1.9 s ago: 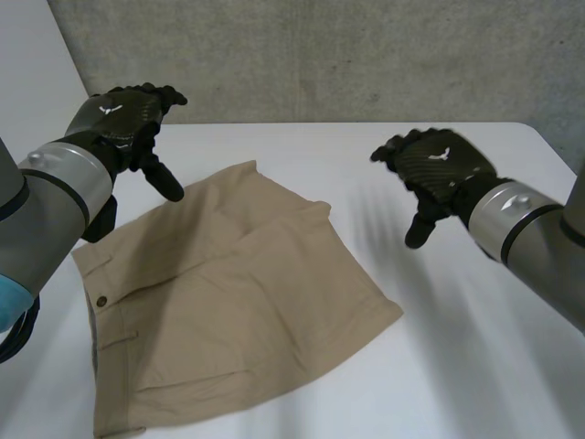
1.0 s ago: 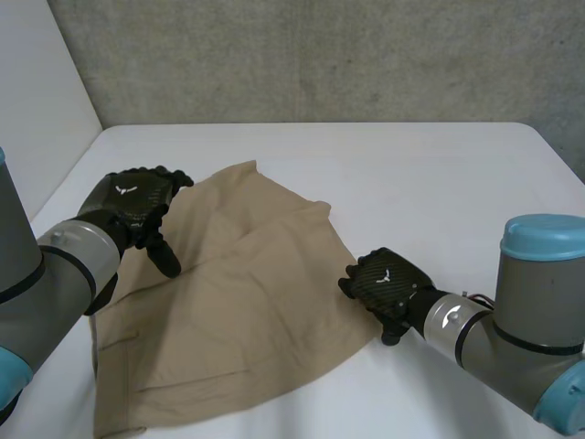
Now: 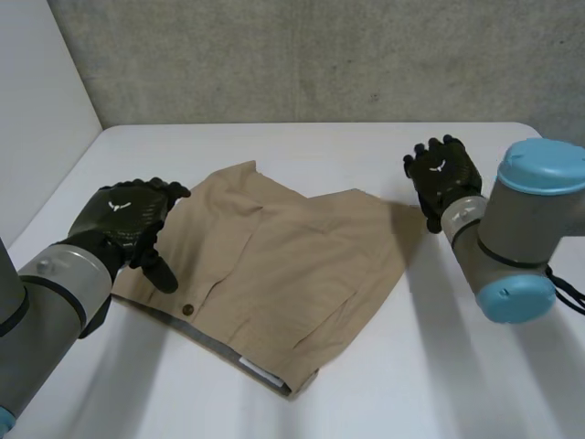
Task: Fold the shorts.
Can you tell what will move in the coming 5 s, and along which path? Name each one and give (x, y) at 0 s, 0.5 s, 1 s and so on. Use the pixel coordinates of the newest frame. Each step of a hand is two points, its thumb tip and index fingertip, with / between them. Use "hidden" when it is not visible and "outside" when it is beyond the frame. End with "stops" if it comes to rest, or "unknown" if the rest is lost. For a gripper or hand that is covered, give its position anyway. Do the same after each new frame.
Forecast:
khaki shorts: (270, 273) (270, 273) (267, 261) (262, 241) (272, 235) (265, 214) (253, 190) (242, 165) (249, 200) (260, 250) (262, 260)
left robot hand: (171, 287)/(188, 194) (159, 279)/(173, 188) (152, 277)/(164, 187) (149, 278)/(159, 189) (148, 304)/(163, 225) (201, 271)/(217, 194) (267, 222)/(284, 147) (332, 174)/(351, 99) (275, 179)/(287, 103) (187, 196)/(189, 119) (155, 210)/(152, 132)
right robot hand: (434, 228)/(408, 161) (353, 332)/(308, 269) (316, 337)/(273, 290) (307, 277)/(282, 254) (329, 238)/(310, 208) (363, 230)/(348, 183) (401, 228)/(388, 164) (438, 227)/(428, 145) (386, 278)/(361, 192) (311, 342)/(267, 257) (268, 372)/(233, 303)

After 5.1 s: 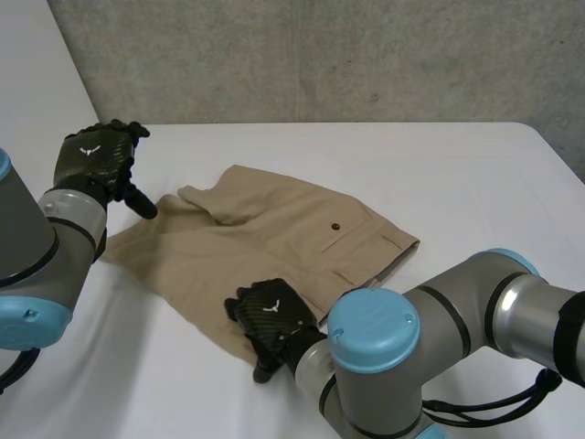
khaki shorts: (262, 260) (274, 238) (289, 251) (290, 255) (289, 254) (281, 231) (261, 170) (302, 244) (315, 239) (318, 235) (318, 228)
left robot hand: (152, 213)/(148, 134) (151, 231)/(152, 148) (192, 328)/(208, 250) (207, 357)/(221, 295) (202, 344)/(207, 297) (155, 263)/(165, 234) (49, 48)/(64, 17) (177, 126)/(181, 91) (207, 199)/(217, 126) (217, 310)/(229, 263) (216, 291)/(227, 248)
right robot hand: (261, 377)/(229, 311) (388, 280)/(367, 239) (419, 281)/(399, 247) (424, 286)/(403, 250) (423, 288)/(402, 251) (441, 250)/(419, 211) (496, 114)/(471, 71) (428, 177)/(407, 137) (433, 248)/(400, 180) (442, 307)/(412, 267) (442, 305)/(410, 262)

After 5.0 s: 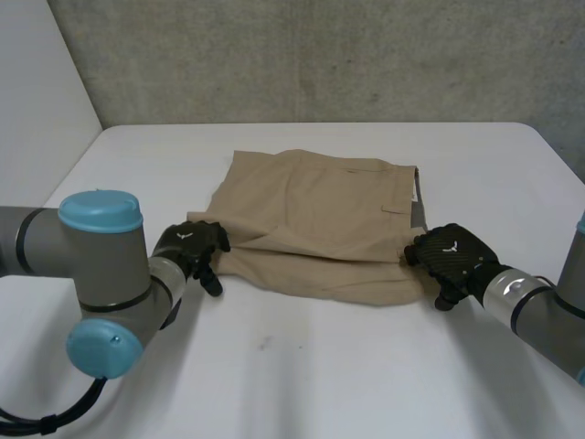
khaki shorts: (318, 228) (317, 223) (317, 223) (314, 250) (310, 273) (327, 268) (343, 257) (349, 252) (350, 252) (402, 260) (394, 264)
left robot hand: (216, 291)/(227, 248) (220, 265)/(229, 222) (218, 261)/(229, 234) (178, 292)/(188, 273) (159, 264)/(164, 244) (221, 205)/(228, 188) (257, 178)/(274, 123) (248, 208)/(267, 127) (234, 265)/(249, 179) (228, 271)/(241, 184) (223, 241)/(234, 150)
right robot hand: (442, 305)/(410, 262) (436, 274)/(411, 246) (432, 264)/(413, 239) (456, 313)/(431, 292) (489, 309)/(458, 285) (479, 275)/(455, 243) (481, 234)/(467, 176) (470, 268)/(456, 197) (463, 306)/(448, 266) (532, 272)/(509, 238) (446, 282)/(404, 228)

